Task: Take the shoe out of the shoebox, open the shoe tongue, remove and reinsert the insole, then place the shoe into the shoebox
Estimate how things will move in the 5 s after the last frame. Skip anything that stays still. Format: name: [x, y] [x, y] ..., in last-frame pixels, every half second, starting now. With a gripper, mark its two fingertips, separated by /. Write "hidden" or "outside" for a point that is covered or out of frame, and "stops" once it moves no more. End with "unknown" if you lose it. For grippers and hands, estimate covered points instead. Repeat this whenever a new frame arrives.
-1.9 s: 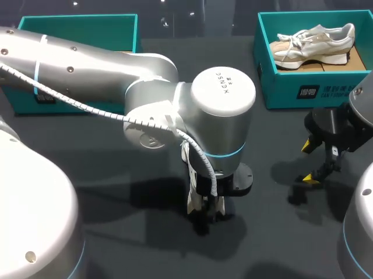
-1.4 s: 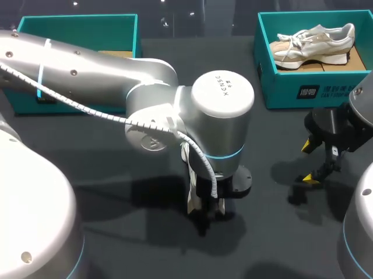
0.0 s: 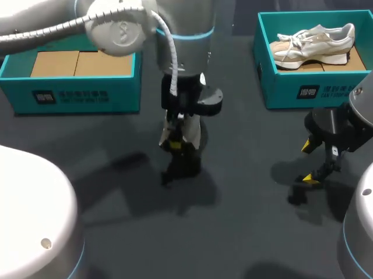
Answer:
white sneaker with black logo: [184, 109] [172, 83] [160, 57] [120, 36] [81, 16] [51, 8] [48, 6] [53, 8] [60, 20] [62, 34] [66, 45]
robot's left gripper: [176, 142]/[175, 146] [167, 121]/[166, 125] [145, 90]/[143, 93] [99, 48]/[97, 51] [61, 32]/[59, 35] [23, 22]/[19, 24] [2, 15]/outside outside [4, 20]/outside [8, 36]/[2, 34] [8, 40]/[2, 39]

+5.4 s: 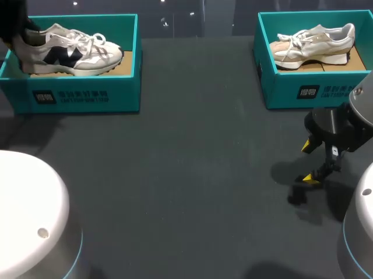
white sneaker with black logo: [69, 53] [75, 61] [78, 68] [79, 73] stops
robot's left gripper: [19, 52]/[14, 50] [27, 61]/[22, 60] [30, 73]/[25, 72] [33, 76]/[28, 75] [37, 80]/[32, 79] [38, 82]/[34, 81] [43, 77]/[28, 75] [44, 62]/[15, 60] [29, 43]/outside [19, 35]/outside [19, 35]/outside
robot's right gripper: [306, 182]/[304, 156] [306, 182]/[304, 156] [306, 182]/[304, 156] [306, 182]/[304, 156] [306, 182]/[304, 156] [306, 182]/[304, 156] [306, 182]/[304, 156] [306, 182]/[304, 156] [306, 182]/[304, 156] [306, 182]/[304, 156] [312, 159]/[318, 136]

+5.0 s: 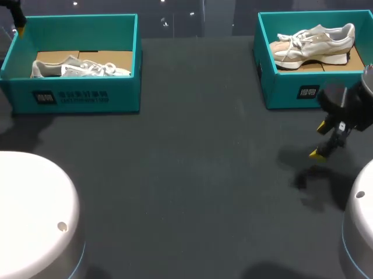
robot's right gripper: [312, 159]/[318, 136] [329, 109]/[347, 96] [331, 107]/[348, 94] [350, 75]/outside [352, 50]/outside [350, 40]/outside [353, 31]/outside [351, 22]/outside [347, 21]/outside [340, 24]/[366, 18] [339, 30]/[365, 25]

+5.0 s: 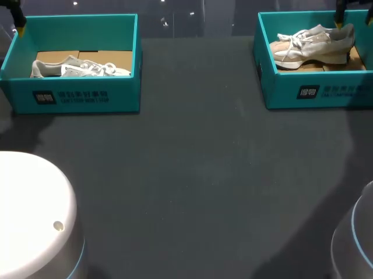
white and beige sneaker: [313, 48] [313, 48] [313, 48] [313, 48] [313, 47] [312, 45] [318, 35] [323, 26] [332, 12] [337, 4] [333, 1]
robot's right gripper: [339, 30]/[365, 25] [337, 36]/[363, 32] [337, 41]/[360, 39] [338, 45]/[357, 45] [340, 47]/[353, 47] [345, 46]/[351, 45] [355, 36]/[360, 36] [367, 22]/[372, 22] outside outside outside

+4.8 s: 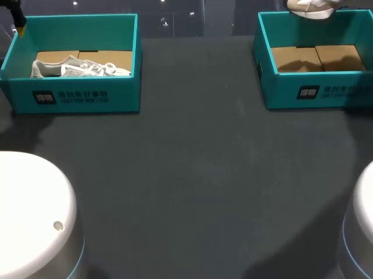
white and beige sneaker: [339, 1] [320, 4] [284, 21] [253, 52] [237, 84] [221, 116] [210, 140] [208, 154] [208, 168] [207, 173] [209, 177]
robot's right gripper: outside outside [341, 10]/[349, 8] [311, 46]/[319, 45] [286, 90]/[294, 89] [272, 122]/[279, 121] [272, 122]/[280, 121] [264, 143]/[271, 142] [264, 156]/[271, 155] [261, 169]/[268, 169] [264, 178]/[270, 177]

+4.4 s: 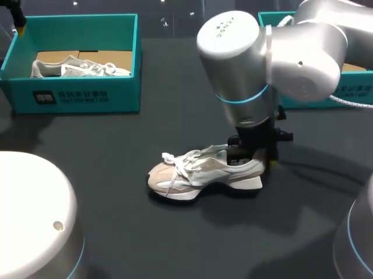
white and beige sneaker: [207, 173] [208, 176] [210, 180] [211, 183] stops
robot's right gripper: [263, 166]/[269, 166] [263, 177]/[269, 177] [265, 180]/[271, 180] [261, 180]/[272, 180] [244, 170]/[276, 168] [258, 166]/[289, 162] [272, 165]/[296, 154] [290, 179]/[301, 162] [312, 185]/[308, 162] [311, 186]/[309, 161] [306, 189]/[307, 163]

